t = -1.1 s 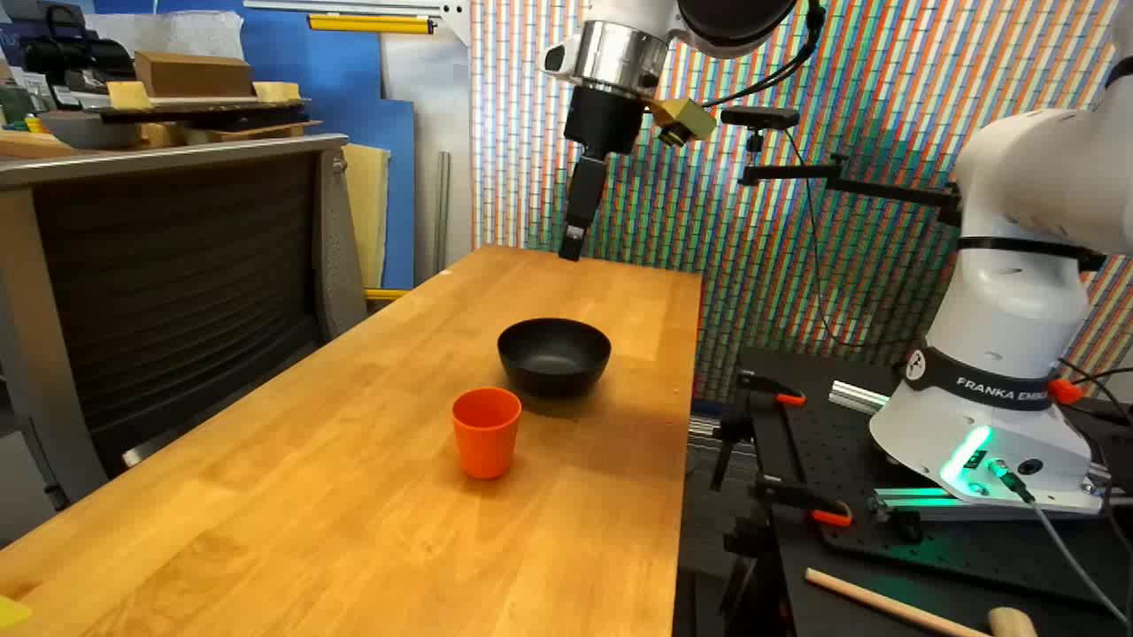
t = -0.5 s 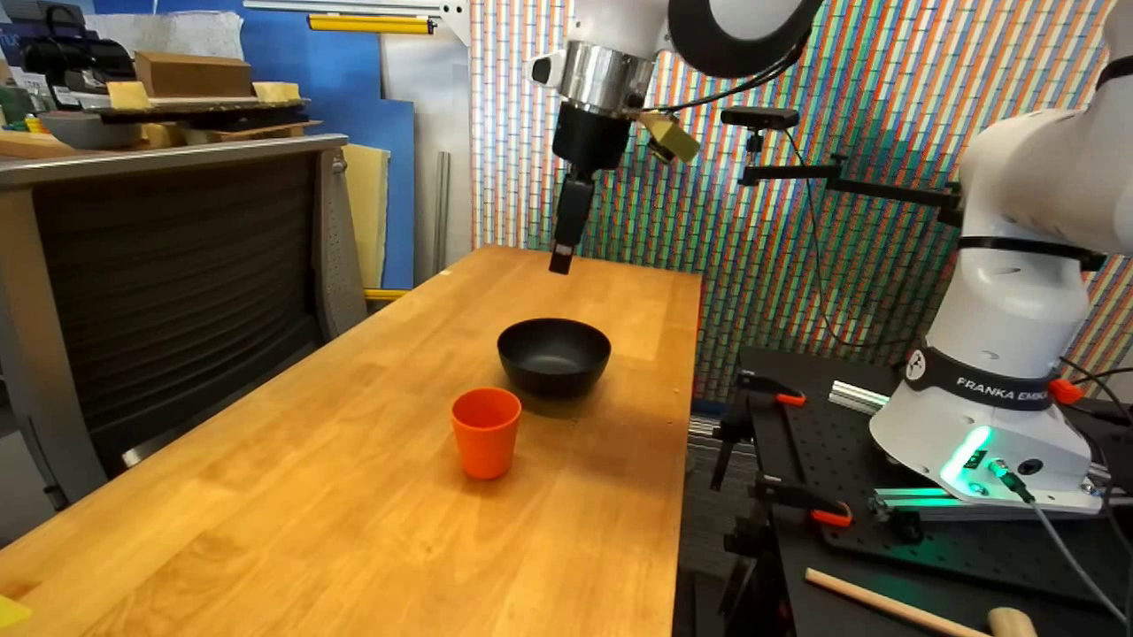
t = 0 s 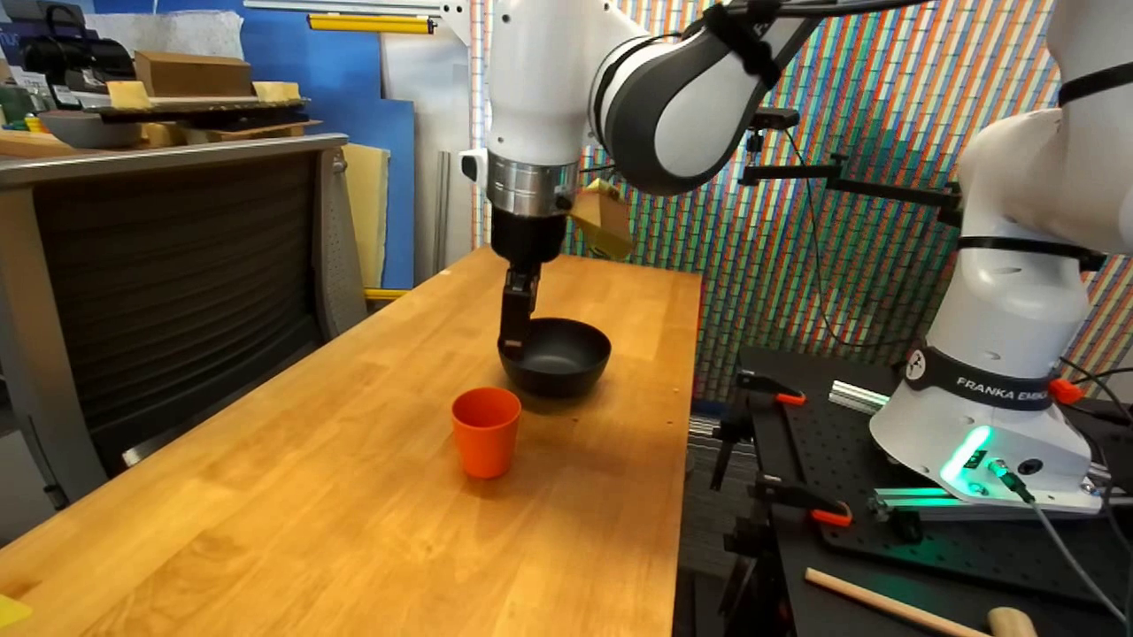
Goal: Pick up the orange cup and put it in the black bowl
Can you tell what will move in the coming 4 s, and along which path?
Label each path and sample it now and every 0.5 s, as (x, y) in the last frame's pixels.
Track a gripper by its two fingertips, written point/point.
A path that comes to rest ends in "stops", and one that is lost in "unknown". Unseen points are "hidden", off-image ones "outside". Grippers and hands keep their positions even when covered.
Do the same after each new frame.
orange cup: (487, 432) (487, 432) (477, 414) (466, 396) (490, 383) (516, 371) (542, 359) (545, 355) (549, 350)
gripper: (523, 311)/(515, 354) (496, 373)/(485, 420) (494, 420)/(487, 439) (481, 398)/(480, 400) (509, 276)/(508, 278) (558, 306)/(557, 308) (557, 356)/(554, 359) (533, 325)/(518, 348) (527, 235)/(505, 253)

